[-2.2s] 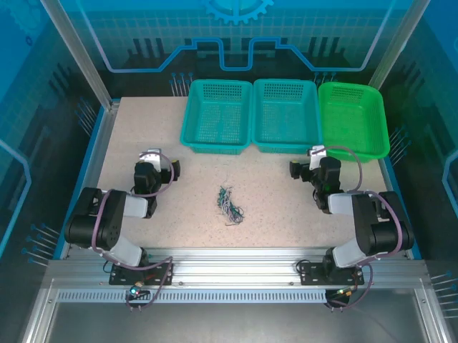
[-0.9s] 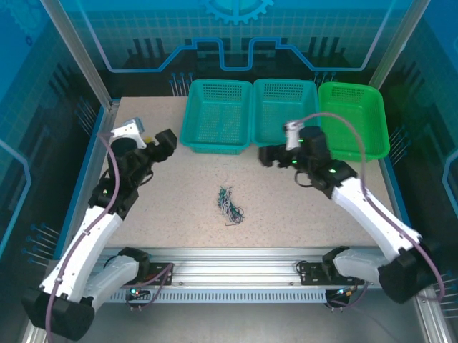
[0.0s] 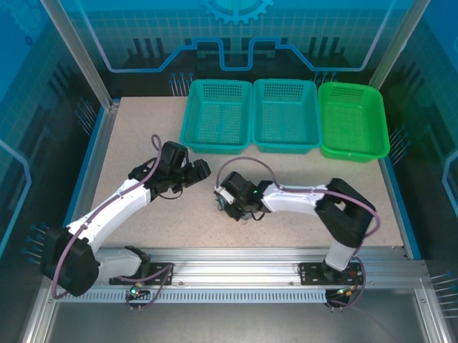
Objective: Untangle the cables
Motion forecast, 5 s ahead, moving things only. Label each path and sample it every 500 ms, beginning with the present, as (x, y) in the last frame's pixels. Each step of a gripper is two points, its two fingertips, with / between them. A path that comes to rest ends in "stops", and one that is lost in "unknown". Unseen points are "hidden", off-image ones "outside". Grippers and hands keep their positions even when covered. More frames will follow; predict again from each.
tangled multicoloured cable bundle: (230, 206) (225, 197) (227, 191) (233, 195) (234, 201) (243, 198) (265, 191) (275, 188) stops
thin white cable: (229, 204) (223, 193) (217, 183) (208, 177) (201, 176) (191, 178) (170, 179) (164, 195) (163, 186) (184, 162) (206, 138)
thin white cable: (230, 206) (226, 196) (229, 191) (235, 195) (235, 200) (245, 199) (267, 192) (276, 188) stops
thin white cable: (231, 207) (227, 197) (230, 191) (236, 195) (236, 201) (246, 200) (268, 193) (277, 189) stops
robot's left gripper: (187, 181)/(206, 172) (202, 181)/(217, 170) (210, 169)/(210, 169) (183, 152)/(183, 152) (190, 155)/(191, 155) (176, 158)/(177, 158) (137, 167)/(138, 167) (156, 182)/(156, 182) (166, 162)/(166, 162) (182, 56)/(183, 56) (209, 59)/(210, 59)
robot's right gripper: (229, 209)/(231, 207) (227, 199)/(228, 197) (226, 200)/(227, 197) (240, 202)/(244, 197) (230, 190)/(242, 179) (221, 199)/(230, 195) (264, 182)/(264, 182) (263, 177)/(263, 177) (248, 171)/(260, 167) (255, 158)/(271, 153) (265, 162)/(286, 155)

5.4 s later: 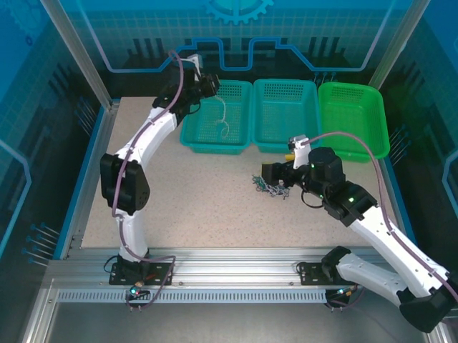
tangled multicoloured cable bundle: (271, 186) (271, 186) (270, 187) (248, 184) (226, 185) (222, 185) (226, 179) (231, 171) (241, 186) (239, 187) (234, 187)
thin white cable: (223, 118) (228, 134) stops
thin white cable: (273, 187) (273, 187) (272, 188) (250, 183) (227, 183) (223, 184) (227, 178) (233, 171) (243, 184) (239, 185) (233, 182)
thin white cable: (274, 188) (274, 188) (273, 189) (250, 184) (228, 184) (224, 184) (228, 179) (234, 172) (243, 185) (241, 187) (236, 187)
robot's left gripper: (210, 82)/(215, 80) (201, 101)/(215, 98) (216, 161)/(231, 162) (201, 155)/(220, 154) (208, 168)/(221, 167) (220, 172)/(221, 172) (213, 167)/(214, 167) (204, 162)/(204, 162) (192, 158)/(193, 158) (211, 171)/(221, 169) (224, 169)/(224, 169)
robot's right gripper: (264, 164)/(285, 158) (265, 165)/(287, 163) (260, 188)/(277, 185) (248, 190)/(250, 188) (228, 197)/(229, 194) (228, 191)/(230, 189) (227, 186)/(229, 183) (231, 176)/(233, 174) (247, 195)/(250, 193) (241, 193)/(244, 190) (238, 193)/(241, 190)

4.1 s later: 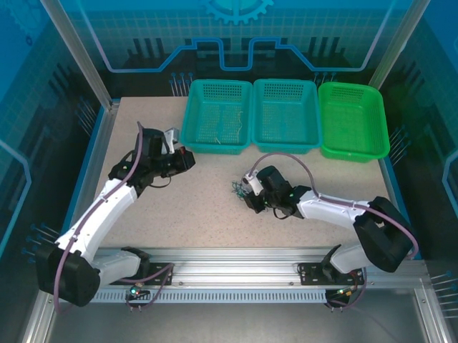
tangled multicoloured cable bundle: (243, 189) (237, 186) (233, 190) (227, 194) (226, 191) (240, 196) (250, 188) (260, 180) (264, 179) (266, 180) (269, 182)
thin white cable: (245, 188) (238, 184) (233, 183) (227, 183) (225, 179) (232, 178) (241, 179) (251, 179) (252, 178) (250, 177) (243, 174)
thin white cable: (245, 189) (240, 186) (236, 190) (228, 195) (226, 194) (242, 201) (253, 193) (264, 185) (268, 184) (270, 185) (273, 188)
robot's left gripper: (195, 159)/(195, 159) (211, 172)/(222, 169) (224, 168)/(224, 168) (223, 166)/(224, 165) (226, 166)/(226, 166) (205, 148)/(205, 148) (174, 157)/(174, 157) (188, 176)/(197, 175) (236, 179)/(244, 188) (249, 181)/(250, 181) (237, 173)/(238, 173)
robot's right gripper: (247, 198)/(249, 196) (241, 192)/(243, 190) (238, 193)/(240, 190) (240, 212)/(250, 204) (221, 183)/(234, 174) (231, 184)/(239, 181) (248, 182)/(249, 182) (249, 172)/(250, 171) (249, 172)/(250, 171) (250, 169)/(251, 169) (252, 175)/(257, 174)

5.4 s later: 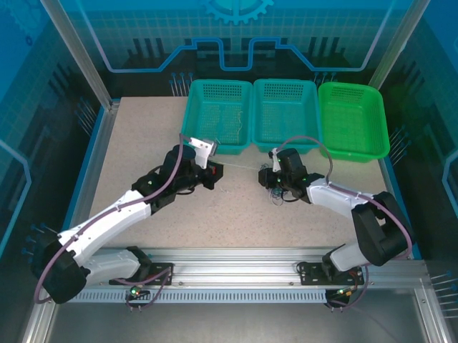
tangled multicoloured cable bundle: (273, 184) (276, 182) (280, 182) (285, 182) (292, 180) (292, 179) (288, 185) (285, 199) (281, 212) (280, 220) (280, 223)
thin white cable: (233, 171) (224, 166) (225, 165) (230, 163) (245, 168) (263, 177) (259, 182) (252, 187) (244, 193) (242, 198) (243, 203)
thin white cable: (275, 191) (276, 189) (278, 189) (284, 188) (291, 186) (291, 184) (287, 189) (283, 202) (279, 214) (277, 221) (277, 224)
robot's left gripper: (222, 165)/(222, 165) (204, 158)/(205, 158) (198, 157)/(199, 157) (206, 154)/(207, 154) (205, 151)/(211, 152) (257, 157)/(263, 167) (272, 156)/(272, 156) (264, 163)/(264, 163) (262, 148)/(262, 148) (266, 167)/(269, 171) (257, 215)/(256, 238)
robot's right gripper: (262, 176)/(267, 176) (264, 173)/(269, 174) (273, 171)/(279, 172) (278, 174)/(282, 175) (289, 167)/(291, 167) (278, 163)/(280, 163) (273, 167)/(275, 166) (273, 176)/(279, 177) (279, 200)/(296, 204) (279, 195)/(296, 198) (280, 199)/(298, 202)

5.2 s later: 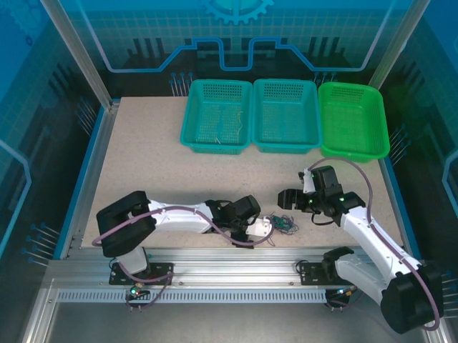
tangled multicoloured cable bundle: (281, 224) (280, 223) (276, 219) (270, 211) (265, 203) (260, 196) (257, 196) (291, 192) (323, 188) (308, 188) (308, 187)
thin white cable: (244, 205) (246, 205) (244, 200) (243, 197) (241, 196) (239, 195) (236, 197) (219, 193) (202, 188) (211, 104) (208, 101)
thin white cable: (276, 225) (276, 224) (272, 221) (267, 214) (262, 206) (257, 199) (256, 199) (287, 194) (316, 190) (300, 190) (301, 189)
robot's left gripper: (255, 220)/(253, 241) (254, 229)/(254, 230) (251, 213)/(251, 214) (248, 198)/(248, 198) (246, 195)/(246, 195) (241, 201)/(241, 201) (233, 197)/(233, 197) (219, 181)/(219, 181) (202, 174)/(202, 174) (202, 67)/(203, 67) (210, 67)/(211, 67)
robot's right gripper: (280, 200)/(298, 202) (274, 211)/(293, 211) (277, 218)/(280, 218) (304, 200)/(304, 200) (282, 196)/(295, 199) (254, 192)/(269, 188) (258, 196)/(260, 195) (305, 181)/(305, 181) (336, 191)/(336, 192) (322, 191)/(323, 191) (323, 190)/(323, 190)

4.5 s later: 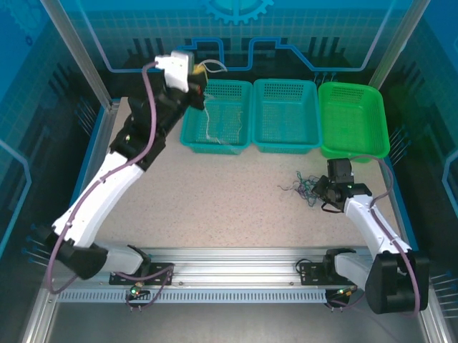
tangled multicoloured cable bundle: (308, 188) (308, 187) (295, 184) (283, 181) (279, 183) (289, 191) (298, 199) (289, 198) (293, 198) (309, 197) (314, 198)
thin white cable: (211, 104) (208, 101) (209, 114) (209, 127) (210, 134) stops
thin white cable: (300, 190) (301, 189) (286, 187) (272, 184) (263, 181) (262, 176) (260, 172) (265, 170) (257, 167) (218, 152) (213, 146)
robot's left gripper: (202, 69)/(202, 69) (210, 66)/(210, 66) (206, 111)/(221, 112) (227, 147)/(240, 157) (252, 183)/(259, 199) (261, 179)/(261, 179) (252, 168)/(252, 168) (260, 166)/(260, 166) (258, 163)/(258, 164) (212, 148)/(212, 149) (211, 155)/(211, 156)
robot's right gripper: (322, 191)/(323, 191) (323, 190)/(323, 190) (314, 189)/(314, 190) (291, 178)/(292, 178) (287, 175)/(287, 175) (299, 176)/(299, 177) (313, 198)/(316, 201) (297, 182)/(312, 185) (274, 195)/(288, 196) (308, 187)/(309, 187) (311, 189)/(318, 194)

